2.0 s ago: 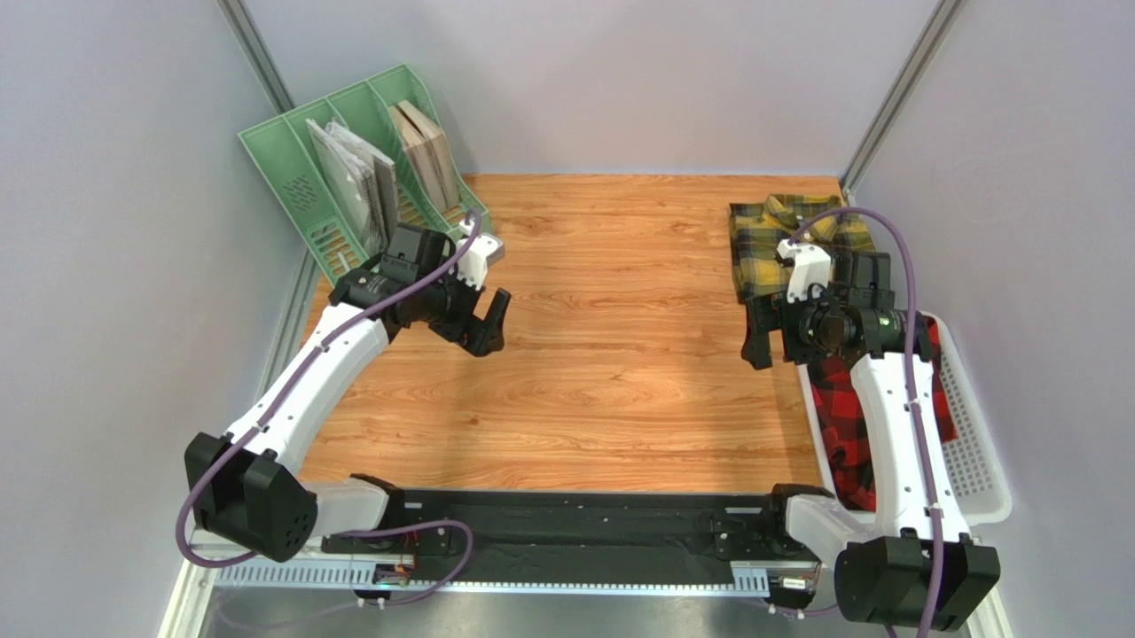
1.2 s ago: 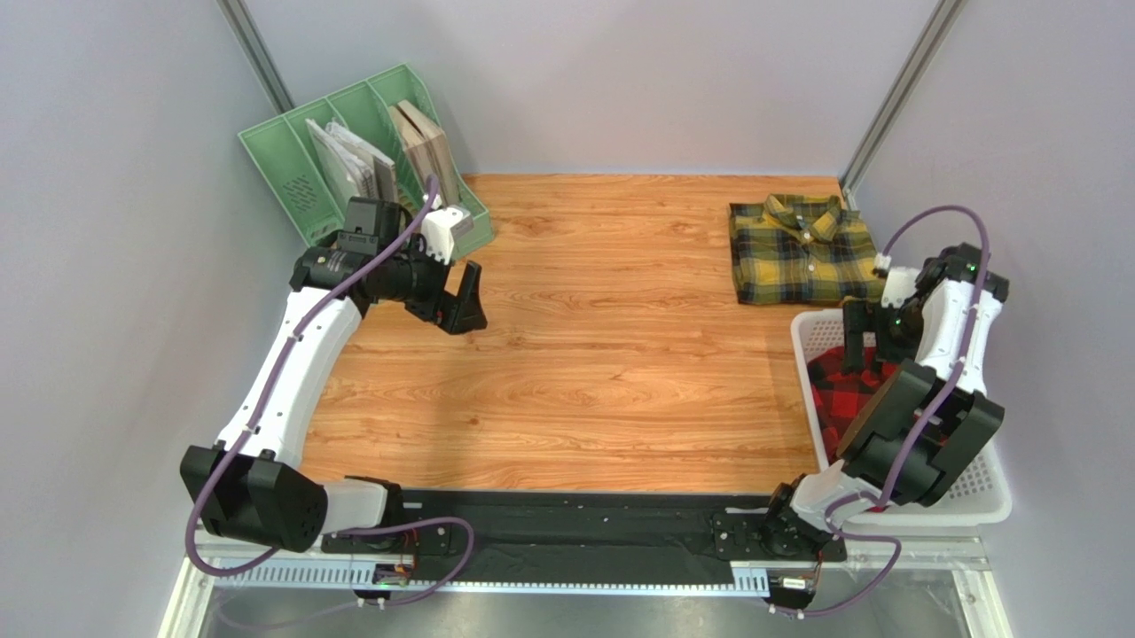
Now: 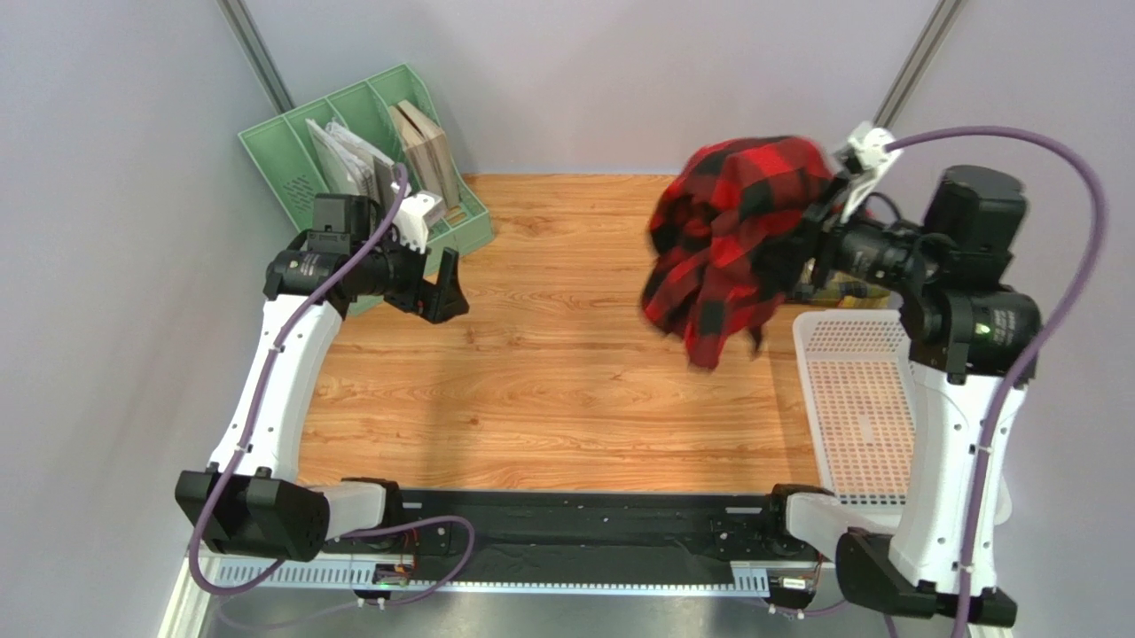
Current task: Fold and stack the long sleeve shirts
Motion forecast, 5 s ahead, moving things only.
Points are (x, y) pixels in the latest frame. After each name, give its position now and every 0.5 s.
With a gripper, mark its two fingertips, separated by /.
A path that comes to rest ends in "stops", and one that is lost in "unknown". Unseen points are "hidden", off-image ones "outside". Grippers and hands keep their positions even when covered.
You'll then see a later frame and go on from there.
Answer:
red and black plaid shirt: (732, 239) (562, 366) (560, 367) (558, 367) (538, 367) (513, 370) (534, 372) (566, 367) (574, 376) stops
robot's left gripper: (429, 288)/(467, 307) (437, 328)/(464, 353) (542, 361)/(544, 406) (622, 401)/(622, 403) (498, 242)/(498, 242) (402, 373)/(402, 373) (397, 373)/(397, 373) (395, 390)/(395, 390) (426, 322)/(447, 338) (540, 401)/(547, 430) (559, 440)/(565, 460)
robot's right gripper: (737, 247)/(756, 228) (670, 374)/(701, 355) (664, 376)/(695, 365) (697, 347)/(733, 346) (692, 346)/(725, 344) (607, 413)/(637, 391) (695, 342)/(695, 342) (795, 190)/(795, 190) (713, 232)/(713, 232) stops

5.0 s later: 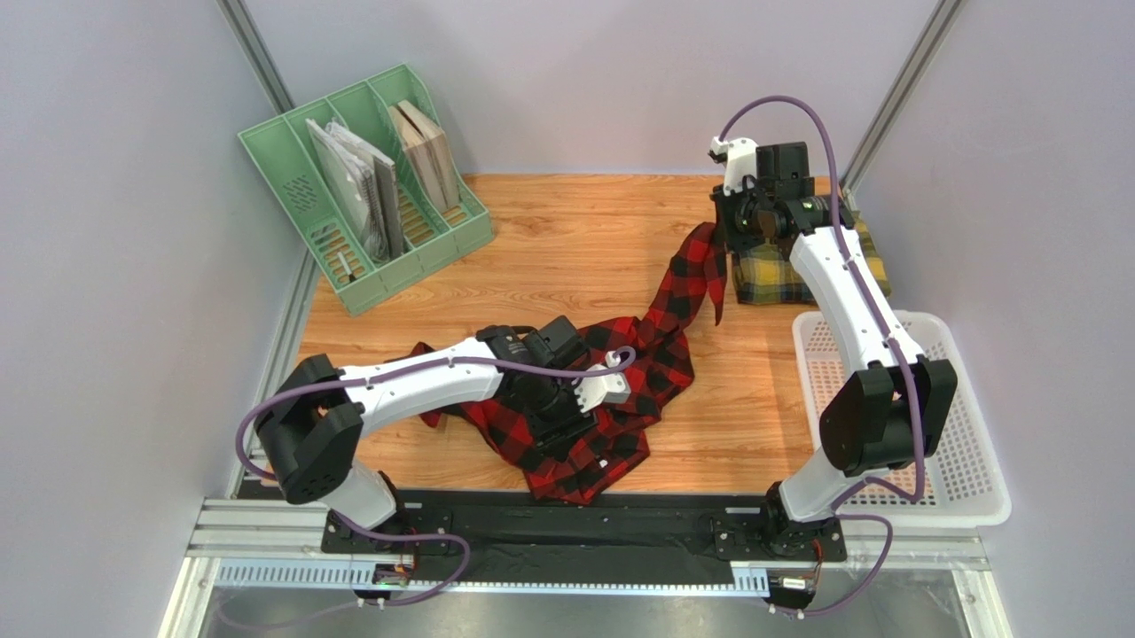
red and black plaid shirt: (578, 378) (579, 374) (587, 335) (615, 255) (610, 274) (615, 233) (613, 213) (600, 297) (596, 350) (594, 353) (585, 366)
robot's left gripper: (559, 440)/(565, 460) (548, 426)/(548, 426) (442, 261)/(442, 261) (401, 246)/(401, 246) (384, 239)/(384, 239) (457, 187)/(457, 187) (386, 84)/(386, 84) (451, 420)/(451, 420) (443, 413)/(446, 433) (465, 367)/(468, 374) (432, 390)/(432, 390)
robot's right gripper: (718, 239)/(718, 239) (721, 243)/(721, 243) (801, 161)/(801, 161) (917, 60)/(917, 60) (952, 64)/(952, 64) (811, 88)/(811, 88) (1077, 50)/(1077, 50) (745, 373)/(745, 373) (681, 449)/(686, 397) (679, 362)/(686, 355) (693, 404)/(696, 400)

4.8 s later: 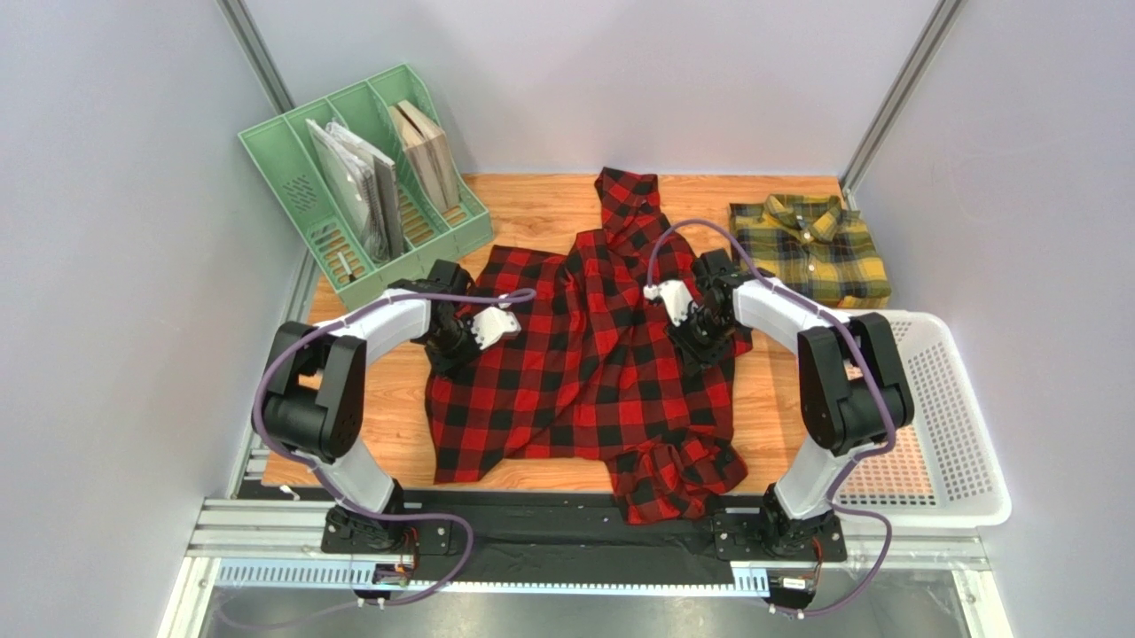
red and black plaid shirt: (594, 353) (573, 384) (571, 386) (573, 395) stops
robot's left gripper: (454, 377)/(454, 377) (406, 412)/(406, 412) (442, 354)/(443, 357) (426, 399)/(426, 399) (472, 274)/(485, 294) (483, 287)/(497, 304) (480, 289)/(494, 307) (478, 290)/(493, 308) (476, 292)/(491, 309) (471, 287)/(486, 304) (437, 285)/(456, 297)
robot's right gripper: (688, 376)/(691, 373) (708, 445)/(711, 440) (692, 386)/(697, 381) (713, 437)/(718, 430) (682, 301)/(698, 293) (667, 235)/(691, 234) (682, 234)/(697, 237) (683, 241)/(697, 244) (679, 249)/(679, 249) (686, 169)/(686, 169) (597, 255)/(609, 228)

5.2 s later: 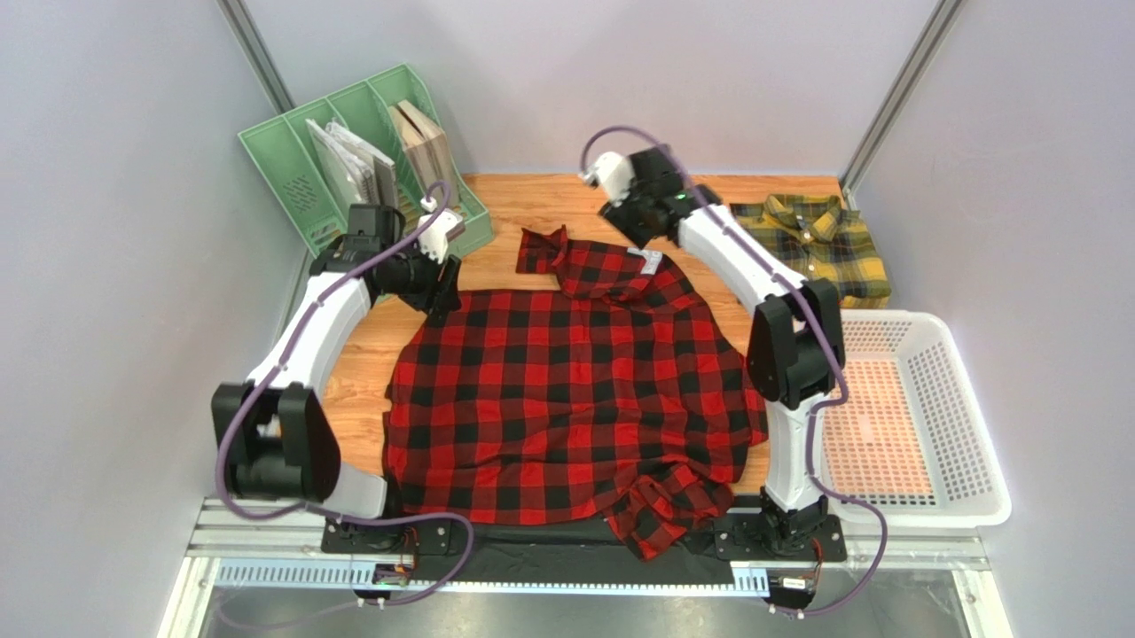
red and black plaid shirt: (573, 401) (573, 401) (573, 401) (573, 401) (573, 400) (576, 389) (576, 378) (575, 397) (575, 411) stops
robot's left gripper: (443, 294)/(460, 306) (441, 295)/(454, 306) (442, 290)/(452, 302) (439, 289)/(447, 303) (441, 288)/(447, 299) (450, 282)/(450, 282) (444, 260)/(444, 260) (434, 299)/(434, 299) (429, 323)/(429, 323) (429, 320)/(434, 332) (420, 344)/(423, 347)
robot's right gripper: (635, 235)/(651, 215) (670, 280)/(683, 272) (672, 285)/(683, 279) (669, 276)/(687, 270) (666, 268)/(674, 267) (685, 246)/(685, 246) (694, 221)/(694, 221) (709, 279)/(709, 279) (713, 329)/(715, 329) (720, 339)/(728, 339) (734, 358)/(740, 357)

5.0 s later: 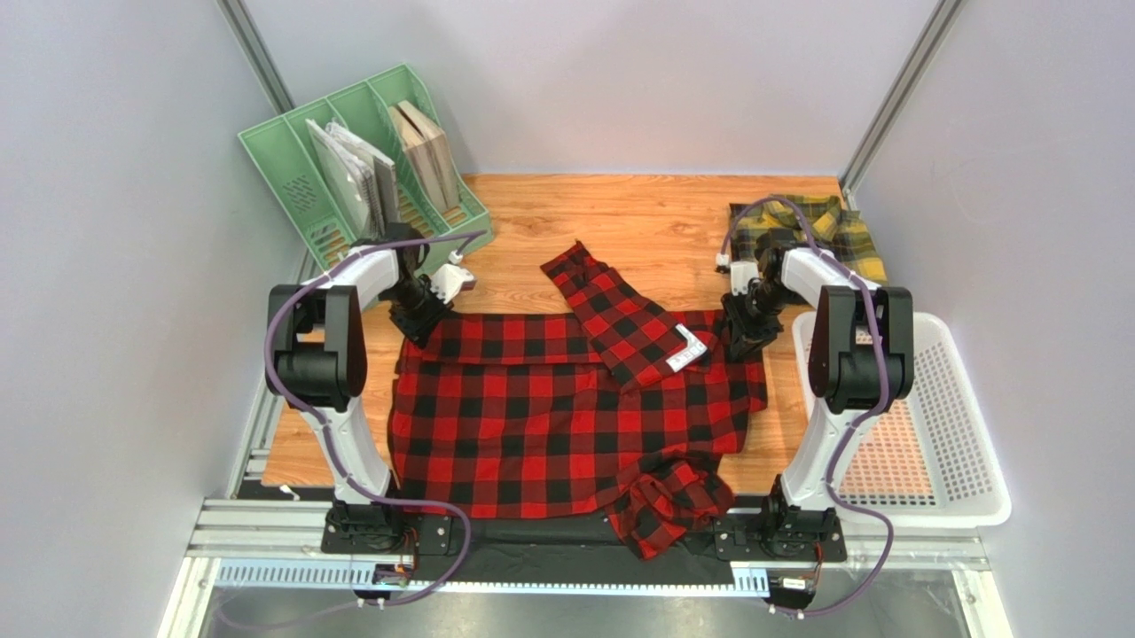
robot's left gripper: (420, 344)/(423, 347) (426, 300)/(444, 321) (421, 222)/(456, 256) (423, 226)/(457, 259) (406, 209)/(443, 237) (463, 237)/(488, 272) (538, 310)/(548, 356) (583, 328)/(587, 378) (604, 380)/(603, 390) (596, 443)/(596, 443) (627, 452)/(627, 452)
robot's right gripper: (734, 358)/(740, 357) (692, 302)/(719, 292) (603, 262)/(627, 249) (584, 268)/(604, 255) (591, 269)/(591, 269) (600, 236)/(600, 236) (614, 327)/(614, 327) (620, 347)/(620, 347) (626, 360)/(626, 360) (652, 393)/(668, 336) (682, 313)/(705, 287)

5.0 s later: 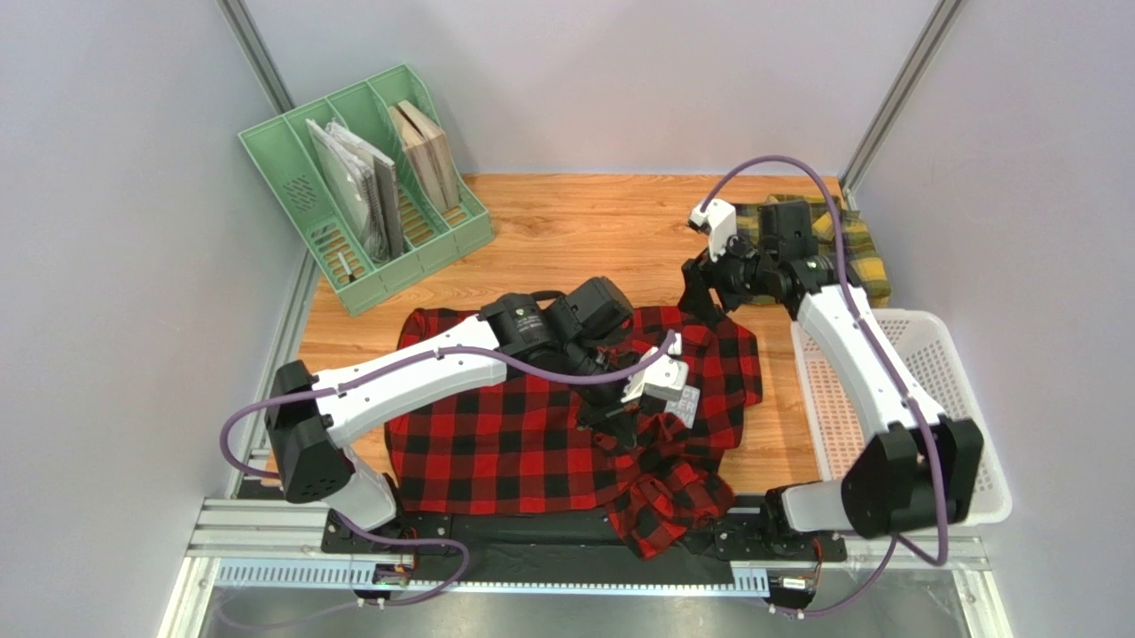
red and black plaid shirt: (571, 415) (571, 415) (571, 415) (571, 415) (571, 415) (573, 381) stops
robot's left gripper: (636, 446)/(636, 446) (639, 413)/(639, 413) (528, 351)/(528, 351) (481, 346)/(482, 347) (433, 354)/(446, 362) (433, 328)/(437, 330) (454, 320)/(471, 344) (621, 424)/(608, 464) (716, 441)/(706, 477) (695, 471)/(694, 477) (694, 377)/(694, 377)
robot's right gripper: (679, 308)/(700, 286) (653, 314)/(666, 308) (672, 317)/(693, 307) (693, 340)/(711, 330) (711, 366)/(725, 358) (712, 336)/(725, 327) (705, 337)/(729, 312) (706, 386)/(727, 367) (743, 335)/(771, 328) (747, 338)/(777, 333) (741, 335)/(768, 328)

